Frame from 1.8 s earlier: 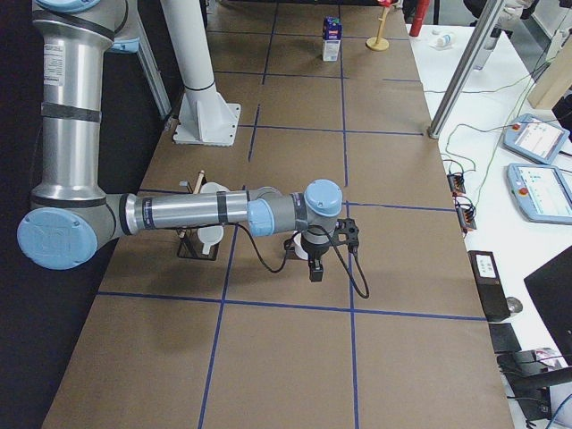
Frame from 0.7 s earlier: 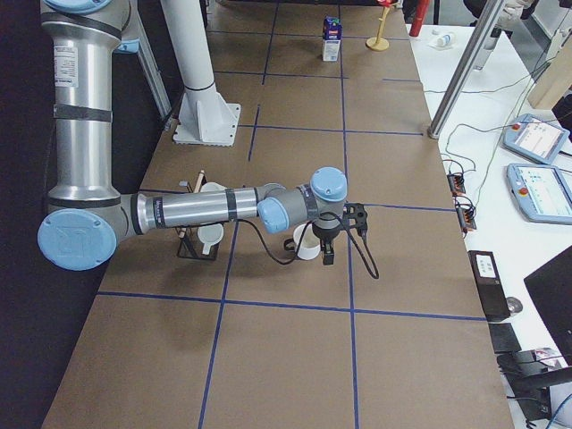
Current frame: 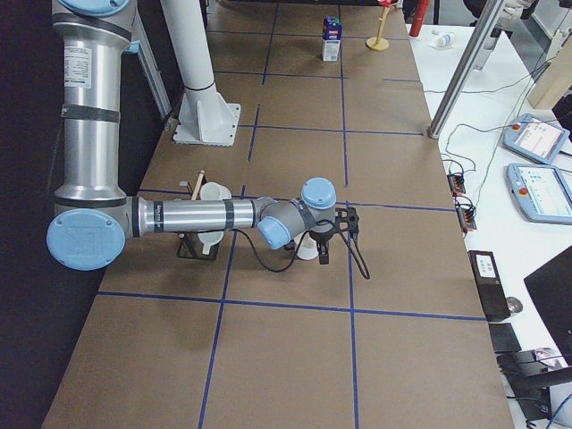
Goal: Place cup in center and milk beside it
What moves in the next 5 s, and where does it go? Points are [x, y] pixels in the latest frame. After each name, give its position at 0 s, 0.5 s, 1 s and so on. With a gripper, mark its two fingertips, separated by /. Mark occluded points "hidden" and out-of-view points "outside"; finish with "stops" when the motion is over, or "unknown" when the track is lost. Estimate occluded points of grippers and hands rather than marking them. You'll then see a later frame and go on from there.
white mug with dark handle: [306, 243] [317, 227] [328, 212] [339, 196] [339, 168] [338, 139] [333, 125] stops
robot's left gripper: [319, 1]/[317, 8] [319, 1]/[316, 8] [319, 1]/[316, 8] [319, 1]/[317, 8] [319, 1]/[317, 8] [320, 1]/[317, 8] [319, 1]/[317, 8] [320, 1]/[317, 8] [320, 1]/[317, 8] outside/[323, 6] outside/[330, 5]
robot's right gripper: [314, 239]/[316, 264] [308, 249]/[309, 268] [315, 247]/[315, 249] [342, 201]/[342, 202] [342, 152]/[342, 152] [340, 130]/[340, 131] [332, 132]/[332, 133] [332, 130]/[331, 135] [346, 109]/[341, 123] [362, 118]/[360, 135] [360, 171]/[365, 194]

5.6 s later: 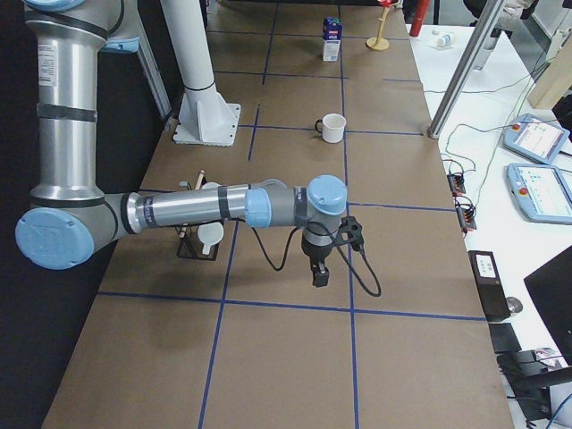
blue and white milk carton: [332, 39] [332, 39] [332, 39] [333, 40] [334, 41] [337, 52] [340, 71] [335, 86] [331, 101] stops
robot's left gripper: [336, 0]/[333, 6] [335, 8]/[334, 14] [334, 17]/[336, 24] [334, 22]/[335, 30] [337, 28]/[337, 32] [349, 27]/[350, 31] [343, 58]/[344, 62] [334, 81]/[335, 86] [333, 88]/[334, 93] [333, 79]/[335, 92] [343, 48]/[342, 58]
robot's right gripper: [312, 250]/[320, 278] [298, 262]/[303, 291] stops

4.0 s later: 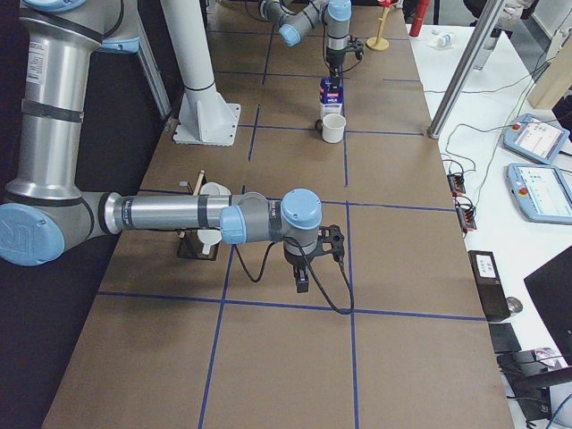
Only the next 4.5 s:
robot's left gripper: [333, 88]/[334, 93] [334, 79]/[336, 91] [344, 45]/[342, 55] [347, 10]/[341, 18] outside/[322, 5] outside/[311, 3] stops

